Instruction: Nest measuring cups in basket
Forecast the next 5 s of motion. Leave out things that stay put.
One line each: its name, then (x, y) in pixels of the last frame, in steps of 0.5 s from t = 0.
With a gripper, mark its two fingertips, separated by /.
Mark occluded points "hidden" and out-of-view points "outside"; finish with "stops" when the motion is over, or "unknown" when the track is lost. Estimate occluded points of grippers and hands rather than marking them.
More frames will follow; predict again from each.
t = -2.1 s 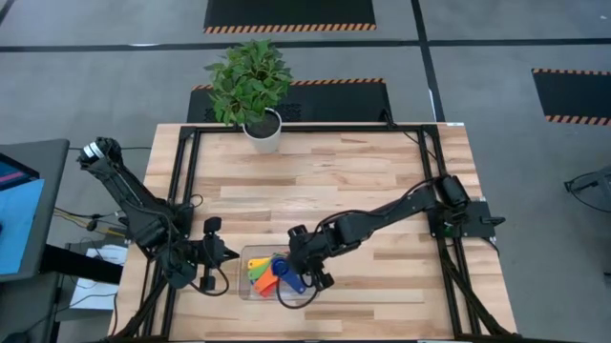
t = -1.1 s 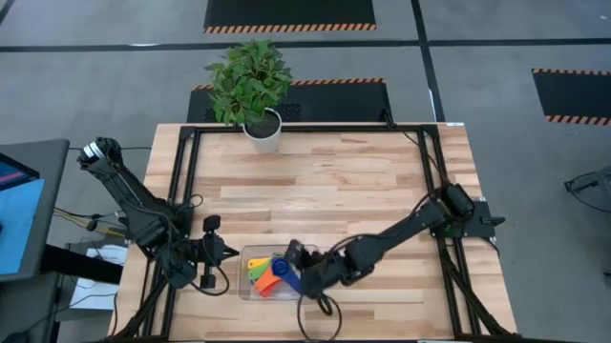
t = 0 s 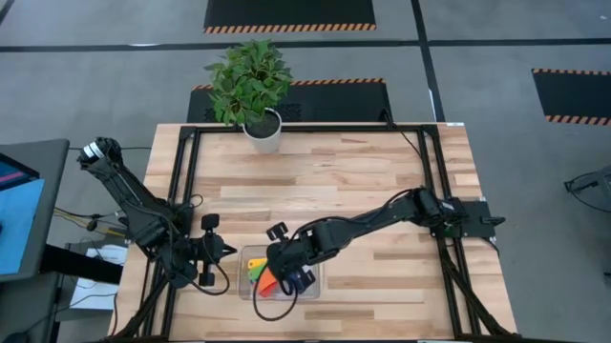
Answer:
dark blue measuring cup: (286, 272) (286, 272) (286, 272) (286, 272) (286, 272) (287, 273) (287, 275) (287, 275) (282, 271) (279, 267) (278, 259)
robot's left gripper: (236, 251)/(236, 251) (236, 250)/(236, 250) (228, 249)/(228, 249) (227, 250)/(227, 250) (227, 250)/(227, 250) (227, 250)/(227, 250) (227, 250)/(227, 250) (227, 250)/(227, 250) (227, 250)/(227, 250) (227, 248)/(227, 248) (226, 243)/(226, 243)
robot's right gripper: (278, 263)/(275, 257) (281, 265)/(276, 253) (276, 262)/(274, 252) (278, 266)/(277, 257) (280, 267)/(279, 256) (279, 266)/(278, 259) (279, 265)/(279, 261) (279, 262)/(279, 262) (278, 259)/(278, 259) (276, 256)/(276, 256) (276, 250)/(276, 250)

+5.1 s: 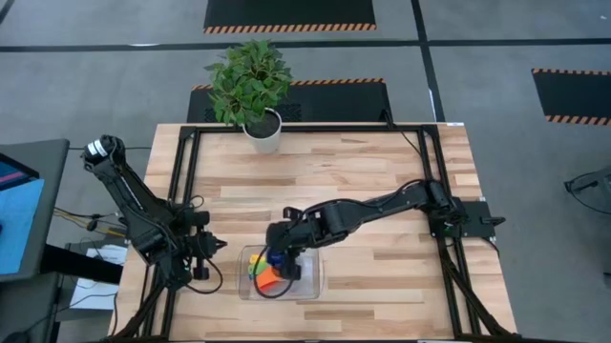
dark blue measuring cup: (278, 258) (266, 255) (261, 260) (257, 267) (252, 273) stops
robot's left gripper: (227, 243)/(227, 243) (228, 242)/(228, 242) (228, 243)/(228, 243) (227, 244)/(227, 244) (224, 243)/(224, 243) (224, 244)/(224, 244) (229, 255)/(229, 255) (233, 272)/(233, 272) stops
robot's right gripper: (274, 249)/(274, 249) (266, 240)/(266, 240) (271, 247)/(271, 247) (267, 257)/(267, 256) (250, 267)/(251, 263) (253, 250)/(252, 246) (258, 260)/(257, 256) (255, 258)/(252, 254) (237, 255)/(235, 252) (252, 278)/(251, 276) (252, 271)/(251, 269)

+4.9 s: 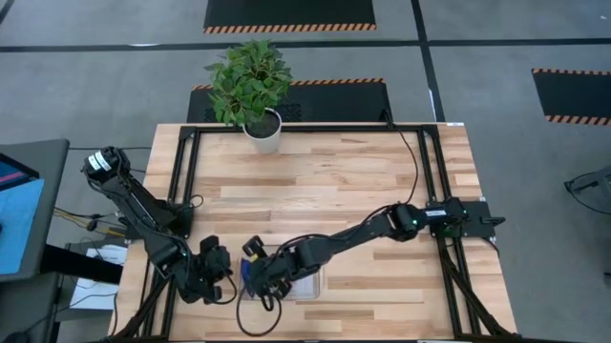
clear plastic basket: (280, 272) (280, 272) (280, 272) (278, 269) (276, 266) (277, 261) stops
orange measuring cup: (272, 275) (275, 275) (277, 273) (278, 270) (281, 266) (286, 258) stops
robot's left gripper: (232, 273)/(232, 273) (237, 271)/(237, 271) (239, 271)/(239, 271) (238, 271)/(238, 271) (238, 272)/(238, 272) (238, 273)/(238, 273) (236, 276)/(236, 276) (233, 279)/(233, 279) (219, 275)/(219, 275) (214, 267)/(214, 267) (215, 264)/(216, 272)
robot's right gripper: (251, 271)/(251, 269) (253, 267)/(251, 264) (253, 269)/(251, 265) (248, 270)/(246, 267) (240, 269)/(239, 265) (240, 268)/(238, 265) (241, 265)/(239, 262) (236, 266)/(235, 263) stops

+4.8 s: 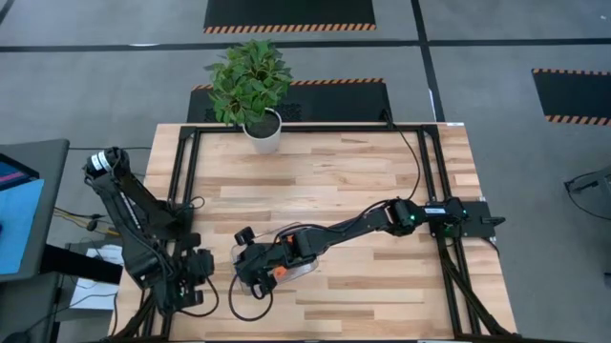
clear plastic basket: (275, 258) (275, 258) (275, 258) (275, 258) (275, 258) (275, 258) (275, 258) (275, 258) (275, 259) (274, 265) (272, 271)
orange measuring cup: (288, 254) hidden hidden (289, 252) (289, 252) (289, 252) (289, 252) (289, 252) (289, 254) (288, 261) (286, 269)
green measuring cup: hidden hidden (275, 252) (275, 252) (275, 252) (275, 252) (275, 252) (275, 252) (275, 254) (274, 259) (273, 265)
robot's left gripper: (213, 268)/(214, 272) (215, 262)/(217, 273) (220, 267)/(221, 277) (234, 231)/(238, 241) (242, 220)/(249, 227) (227, 210)/(232, 219) stops
robot's right gripper: (236, 266)/(234, 263) (241, 257)/(240, 254) (297, 236)/(297, 233) (313, 177)/(313, 174) (314, 195)/(314, 191) (292, 209)/(292, 206) (292, 214)/(292, 211) (292, 221)/(292, 218) (289, 212)/(290, 209) (293, 222)/(294, 219) (295, 239)/(296, 235)

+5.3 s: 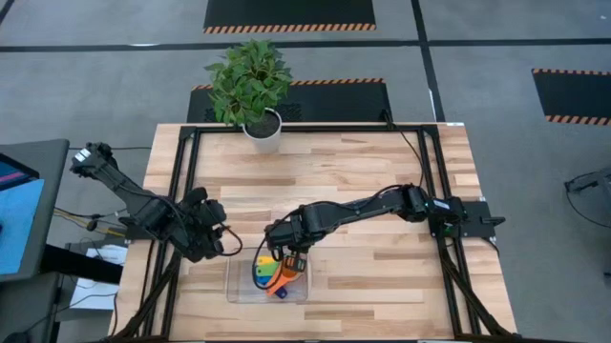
robot's left gripper: (227, 215)/(230, 225) (236, 239)/(237, 251) (244, 256)/(241, 267) (243, 253)/(241, 264) (235, 245)/(233, 256) (235, 245)/(234, 256) (236, 245)/(234, 256) (239, 242)/(237, 253) stops
robot's right gripper: (296, 244)/(297, 241) (279, 259)/(279, 255) (274, 276)/(274, 272) (281, 284)/(281, 277) (285, 286)/(285, 269) (291, 289)/(291, 273) (293, 284)/(293, 268) (291, 279)/(292, 270) (288, 277)/(288, 275) stops

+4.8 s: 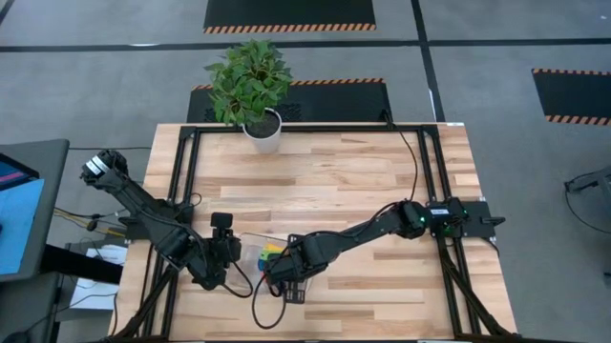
clear plastic basket: (271, 267) (270, 268) (272, 269) (272, 269) (271, 268) (271, 268) (273, 262) (273, 261) (272, 257) (271, 254) (276, 250)
green measuring cup: (275, 258) (274, 261) (274, 263) (274, 263) (275, 262) (275, 260) (278, 252) (276, 257) (274, 253) (272, 249) (276, 245)
yellow measuring cup: (276, 250) (273, 255) (274, 255) (275, 254) (276, 252) (276, 251) (279, 244) (275, 249) (273, 244) (271, 240) (276, 236)
robot's left gripper: (240, 240)/(239, 251) (239, 239)/(237, 250) (238, 238)/(236, 249) (238, 233)/(237, 244) (236, 226)/(236, 237) (235, 224)/(236, 235) (235, 223)/(235, 234) (234, 222)/(234, 233) (232, 221)/(232, 232) (232, 221)/(232, 232) (223, 214)/(226, 224)
robot's right gripper: (288, 274)/(288, 273) (287, 281)/(289, 270) (294, 286)/(295, 269) (294, 280)/(295, 269) (294, 275)/(294, 274) (292, 272)/(292, 271) (292, 270)/(292, 269) (289, 274)/(290, 270) (284, 281)/(288, 263) (282, 270)/(288, 254) (286, 269)/(294, 253)

